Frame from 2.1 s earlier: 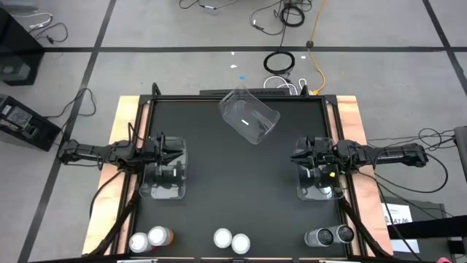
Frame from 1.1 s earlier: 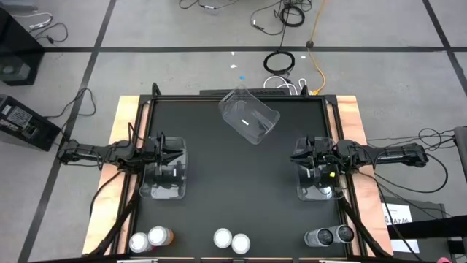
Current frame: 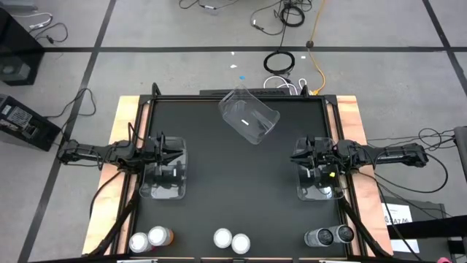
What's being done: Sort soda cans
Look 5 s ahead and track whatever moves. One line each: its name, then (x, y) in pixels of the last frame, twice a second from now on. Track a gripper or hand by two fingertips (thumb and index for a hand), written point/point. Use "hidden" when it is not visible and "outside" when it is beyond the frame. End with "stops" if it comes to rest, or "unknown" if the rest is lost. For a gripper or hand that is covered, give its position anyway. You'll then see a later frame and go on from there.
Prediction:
left gripper: (183, 151)/(183, 153) (183, 151)/(183, 153) (183, 151)/(183, 153) (183, 151)/(183, 153) (182, 151)/(182, 153) (182, 150)/(182, 153) (182, 150)/(182, 153) (182, 149)/(182, 152) (181, 146)/(181, 153) (175, 138)/(174, 145) (195, 140)/(195, 148)

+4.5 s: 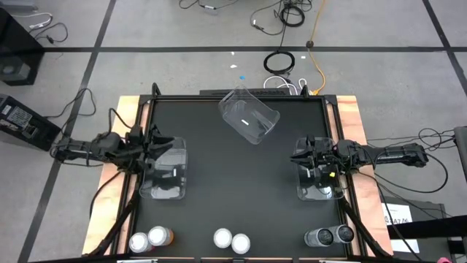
left gripper: (175, 138)/(174, 145) (195, 140)/(195, 148) (227, 142)/(228, 151) (250, 137)/(249, 145) (259, 125)/(256, 132) (262, 123)/(258, 131) (263, 125)/(258, 132) stops

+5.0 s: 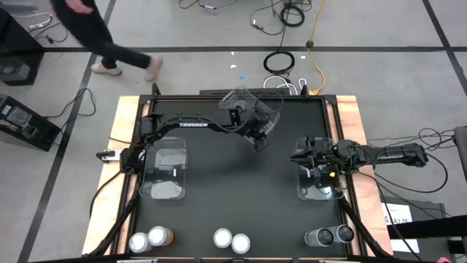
clear plastic bin: (249, 115) (249, 115) (249, 115) (247, 127) (244, 140) (245, 172) (236, 169) stops
black speaker box: (24, 123) (24, 123) (24, 123) (24, 124) (24, 125) (10, 123) (9, 114) stops
left gripper: (260, 126)/(256, 133) (261, 131)/(259, 134) (261, 131)/(260, 133) (255, 147)/(254, 149) (248, 163)/(247, 165) (239, 199)/(239, 201) (229, 194)/(228, 197) (229, 199)/(228, 201) (229, 198)/(228, 201) (229, 196)/(227, 203) (223, 190)/(221, 199)
human hand: (79, 12)/(90, 12) (31, 14)/(41, 15) (4, 58)/(9, 59) (5, 83)/(12, 83) (6, 109)/(16, 106) outside outside outside outside (39, 123)/(45, 123) (39, 128)/(46, 127)

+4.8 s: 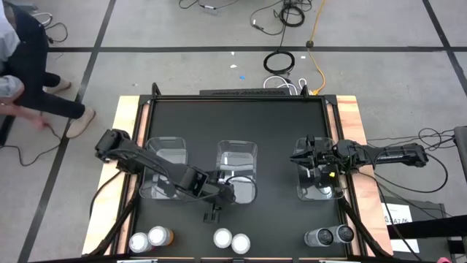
clear plastic bin: (164, 168) (164, 168) (164, 168) (164, 168) (164, 168) (164, 168) (171, 169) (182, 170) (190, 171) (197, 172) (200, 172)
left gripper: (229, 194)/(227, 202) (214, 186)/(211, 195) (189, 176)/(186, 185) (173, 166)/(171, 175) (174, 161)/(172, 169) (181, 160)/(180, 169) (189, 161)/(188, 170) (199, 163)/(198, 172) (208, 165)/(206, 173) (215, 165)/(214, 174) (217, 163)/(216, 172)

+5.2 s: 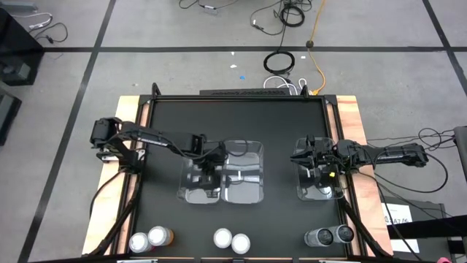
clear plastic bin: (318, 169) (318, 169) (318, 169) (318, 169) (318, 169) (318, 169) (318, 169) (318, 169) (318, 169) (318, 169) (308, 170)
left gripper: (218, 162)/(217, 171) (208, 154)/(207, 162) (203, 146)/(202, 153) (203, 142)/(203, 148) (204, 141)/(204, 148) (203, 145)/(203, 152) (200, 156)/(199, 164) (196, 153)/(194, 161) stops
right gripper: (290, 157)/(290, 160) (290, 157)/(290, 160) (290, 157)/(290, 160) (290, 157)/(290, 160) (290, 156)/(290, 159) (290, 153)/(290, 156) (292, 147)/(292, 150) (298, 145)/(298, 148) (301, 158)/(301, 161) (302, 164)/(302, 167) (291, 166)/(291, 169)

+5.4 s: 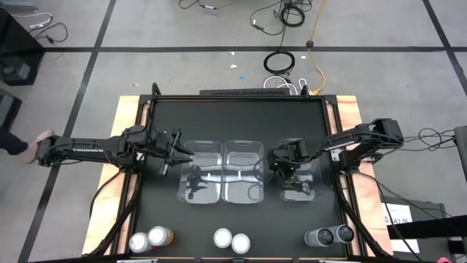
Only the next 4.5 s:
clear plastic bin: (300, 170) (282, 169) stops
left gripper: (196, 153)/(193, 160) (195, 155)/(193, 161) (195, 155)/(193, 161) (195, 155)/(193, 161) (196, 156)/(194, 162) (199, 162)/(198, 168) (203, 168)/(202, 173) (203, 179)/(203, 182) (202, 190)/(202, 192) (203, 188)/(202, 191)
right gripper: (282, 167)/(282, 170) (263, 168)/(263, 171) (265, 167)/(265, 169) (270, 161)/(271, 164) (276, 167)/(277, 170) (283, 172)/(283, 175) (289, 176)/(289, 179) (284, 184)/(285, 186) (275, 192)/(276, 194) (275, 192)/(276, 194)

